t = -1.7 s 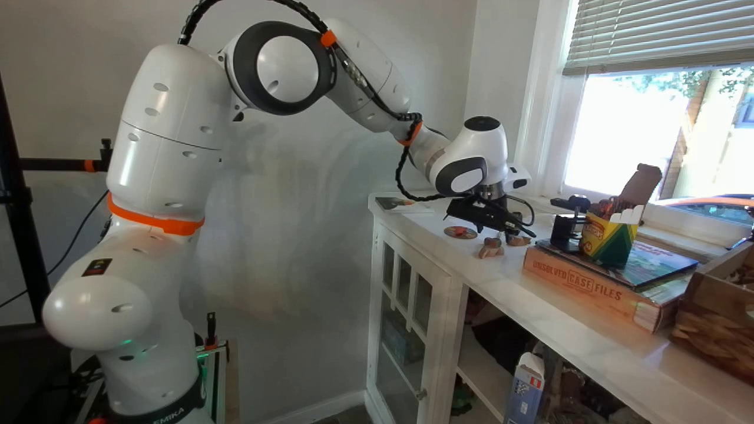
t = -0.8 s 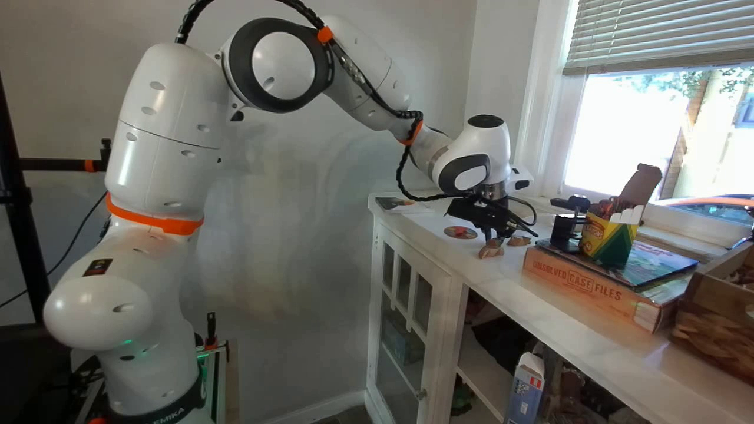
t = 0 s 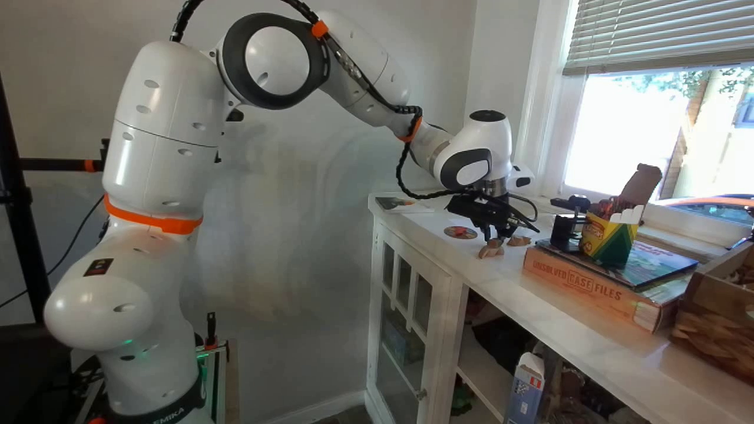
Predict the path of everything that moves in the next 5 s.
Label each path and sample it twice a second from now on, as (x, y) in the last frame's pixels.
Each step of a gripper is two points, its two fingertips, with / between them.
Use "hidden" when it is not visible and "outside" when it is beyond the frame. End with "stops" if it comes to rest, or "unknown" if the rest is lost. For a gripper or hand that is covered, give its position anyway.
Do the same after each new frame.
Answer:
small gray stone: (491, 241) (491, 241) (492, 240) (492, 233) (490, 224) (486, 224) (483, 230) (481, 236) (480, 241) stops
gripper: (501, 245)/(488, 240) (499, 245)/(490, 242) (499, 242)/(490, 239) (499, 233)/(489, 230) (499, 221)/(489, 218) (494, 222)/(484, 220) (489, 229)/(479, 226) (486, 235)/(476, 232) (489, 241)/(479, 238) stops

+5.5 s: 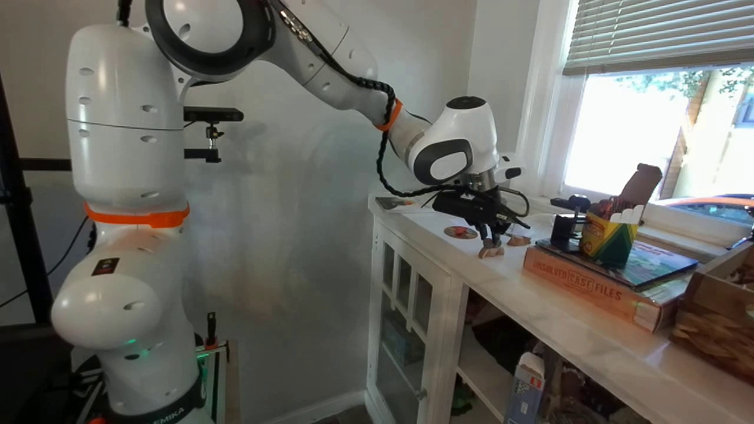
gripper: (495, 242)/(485, 239) (496, 240)/(486, 238) (497, 240)/(487, 238) (497, 240)/(487, 238) (498, 241)/(488, 238) (508, 242)/(480, 234) stops

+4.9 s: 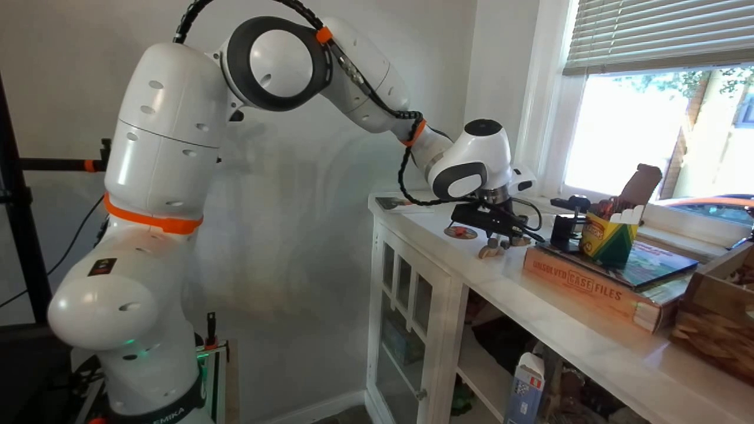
small gray-brown stone: (504, 244) (503, 243) (504, 238) (504, 232) (504, 226) (499, 226) (496, 226) (493, 229) stops
gripper: (512, 243)/(490, 237) (505, 244)/(497, 242) (507, 242)/(499, 240) (510, 230)/(502, 229) (508, 228)/(500, 226) (503, 228)/(494, 226) (502, 228)/(493, 226) (497, 233)/(488, 230) stops

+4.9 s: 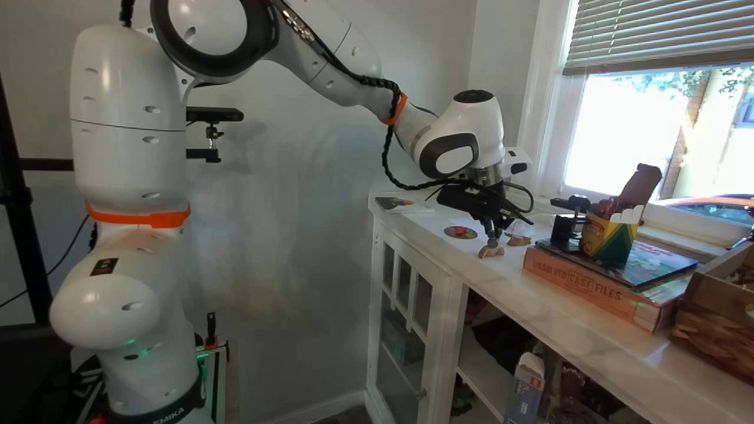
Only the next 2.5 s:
gripper: (498, 236)/(490, 234) (498, 236)/(490, 233) (498, 236)/(490, 233) (503, 237)/(486, 232) (510, 235)/(478, 224) (497, 227)/(467, 215)

